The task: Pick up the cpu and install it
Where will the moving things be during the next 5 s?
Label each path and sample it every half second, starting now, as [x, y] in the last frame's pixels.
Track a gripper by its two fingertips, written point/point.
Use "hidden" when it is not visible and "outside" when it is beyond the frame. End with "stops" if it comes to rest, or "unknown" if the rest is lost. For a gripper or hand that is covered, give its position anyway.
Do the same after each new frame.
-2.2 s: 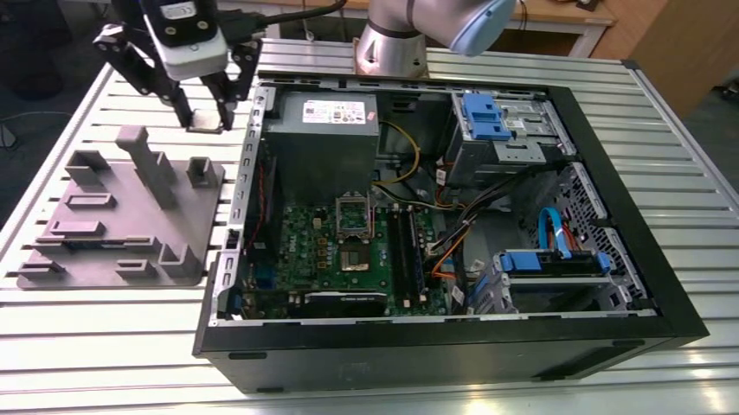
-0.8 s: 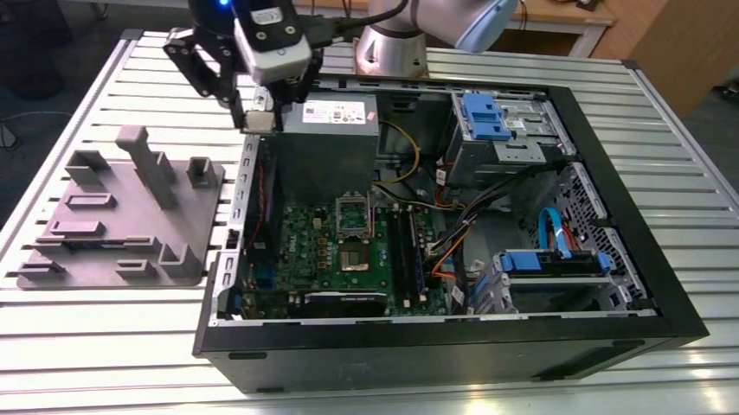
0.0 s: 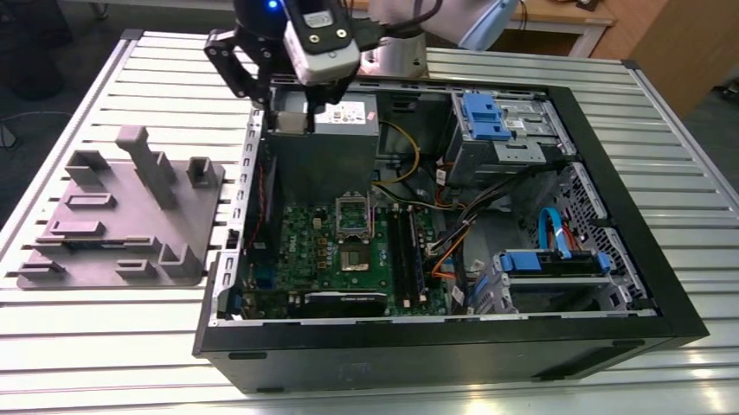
square silver CPU chip: [291, 122] [314, 123] [335, 124] [344, 124] [349, 124] [353, 125] [354, 126] [356, 127] [357, 131] [357, 138] [357, 149]
gripper: [309, 133]/[275, 131] [327, 133]/[293, 131] [353, 133]/[320, 131] [362, 133]/[328, 131] [369, 133]/[336, 132] [371, 133]/[338, 132] [372, 133]/[339, 132] [374, 134]/[341, 134] [375, 137]/[342, 138] [375, 144]/[342, 145] [375, 155]/[342, 156]

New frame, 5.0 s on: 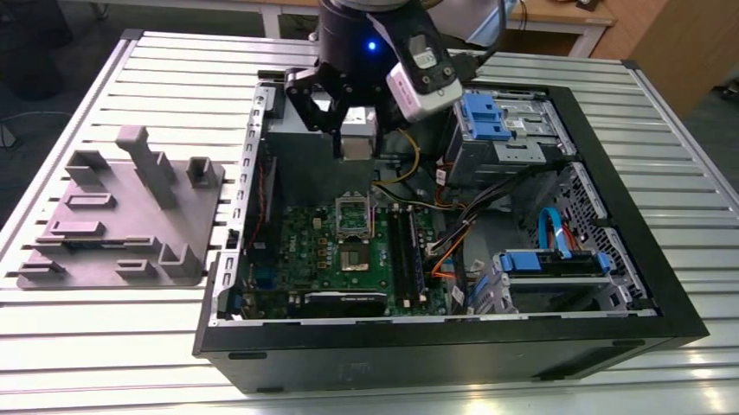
square silver CPU chip: [357, 149] [356, 159] [356, 164] [356, 166] [356, 167] [356, 171] [356, 174] stops
gripper: [375, 155]/[342, 156] [376, 165]/[342, 167] [375, 171]/[342, 172] [375, 173]/[342, 174] [375, 173]/[342, 175] [375, 177]/[342, 178] [375, 180]/[342, 181] stops

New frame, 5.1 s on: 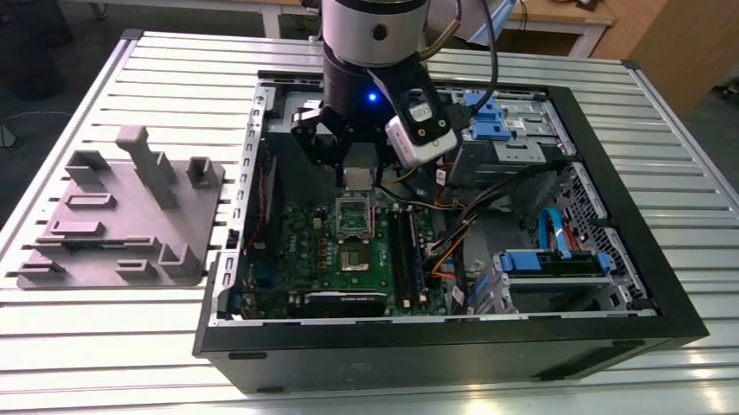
square silver CPU chip: [358, 179] [358, 179] [358, 180] [358, 183] [358, 191] [358, 198] [358, 206] [359, 214] [359, 221] [360, 226] [360, 230]
gripper: [377, 185]/[345, 186] [377, 185]/[345, 186] [377, 185]/[345, 186] [377, 189]/[345, 190] [377, 197]/[345, 198] [377, 203]/[345, 204] [378, 215]/[345, 215] [378, 224]/[346, 225] [379, 228]/[348, 228] [381, 232]/[350, 233] [381, 236]/[350, 237]

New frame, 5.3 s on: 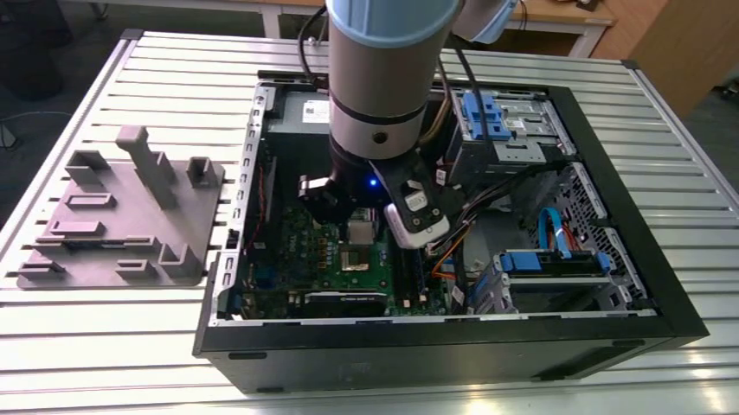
square silver CPU chip: [360, 233] [360, 233] [360, 234] [360, 237] [360, 240] [359, 244] [358, 247] [357, 249] stops
gripper: [381, 238]/[350, 239] [380, 239]/[350, 239] [380, 240]/[350, 240] [380, 243]/[350, 244] [379, 246]/[350, 247] [379, 249]/[350, 249] [378, 252]/[350, 253] [378, 254]/[349, 255] stops

